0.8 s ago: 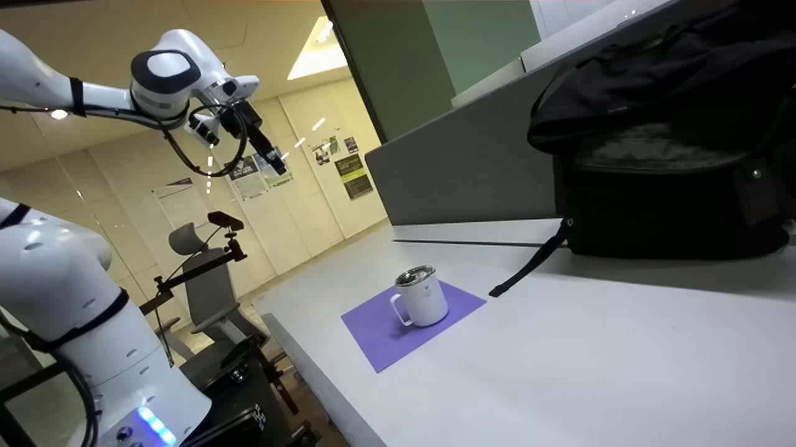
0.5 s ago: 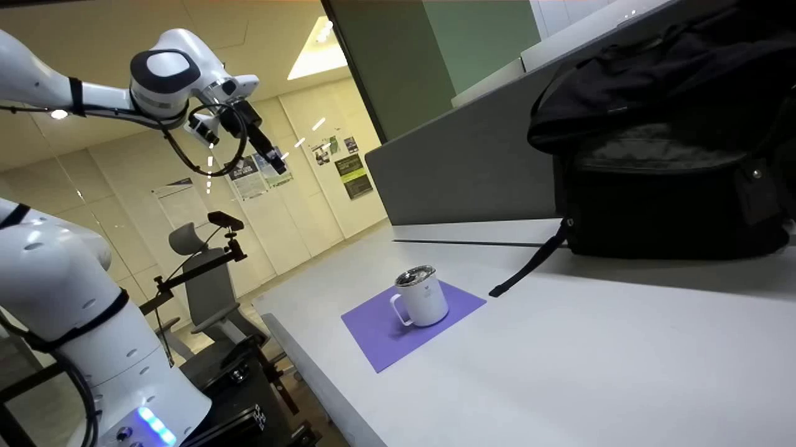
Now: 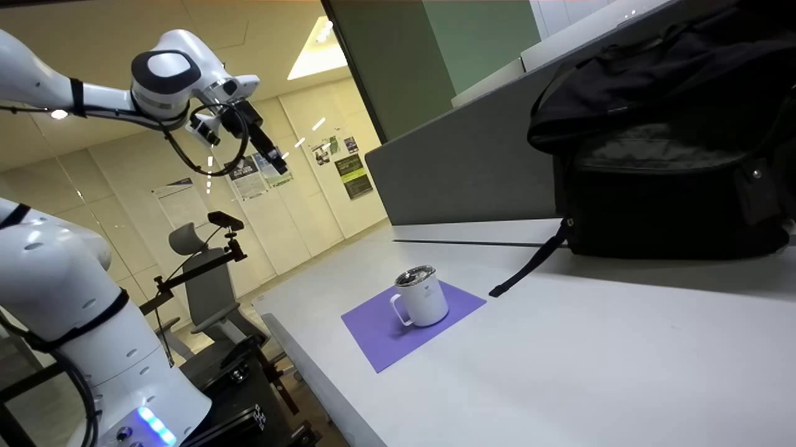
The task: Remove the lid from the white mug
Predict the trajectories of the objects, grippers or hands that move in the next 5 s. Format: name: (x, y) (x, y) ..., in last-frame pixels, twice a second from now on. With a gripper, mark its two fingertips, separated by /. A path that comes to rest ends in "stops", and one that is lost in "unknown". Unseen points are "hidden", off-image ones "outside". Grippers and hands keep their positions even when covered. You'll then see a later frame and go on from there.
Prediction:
gripper: (284, 166)/(285, 171) (322, 192)/(316, 200) (362, 219)/(358, 223) (369, 220)/(369, 220) (369, 220)/(369, 220) (375, 225)/(374, 225) (394, 244)/(393, 244) (410, 262)/(410, 262) (412, 271)/(412, 271) stops

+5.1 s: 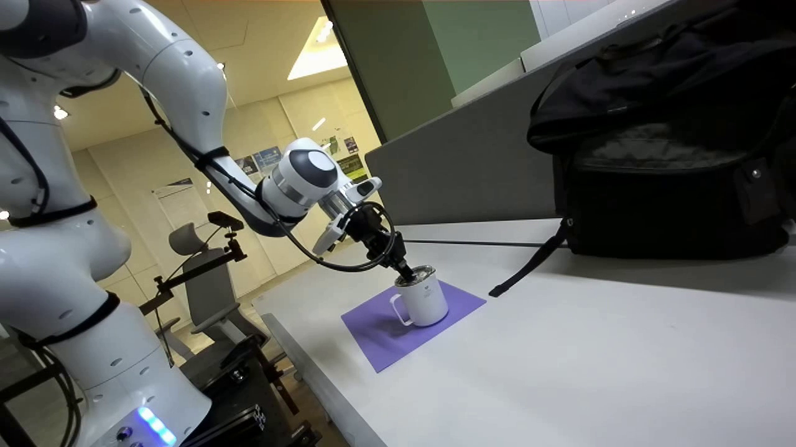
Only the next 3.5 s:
gripper: (410, 275)/(409, 275) (417, 273)/(417, 273) (417, 250)/(417, 250) (398, 251)/(398, 251) (389, 226)/(389, 226) (382, 205)/(374, 207) (388, 199)/(368, 208) (389, 198)/(365, 209)

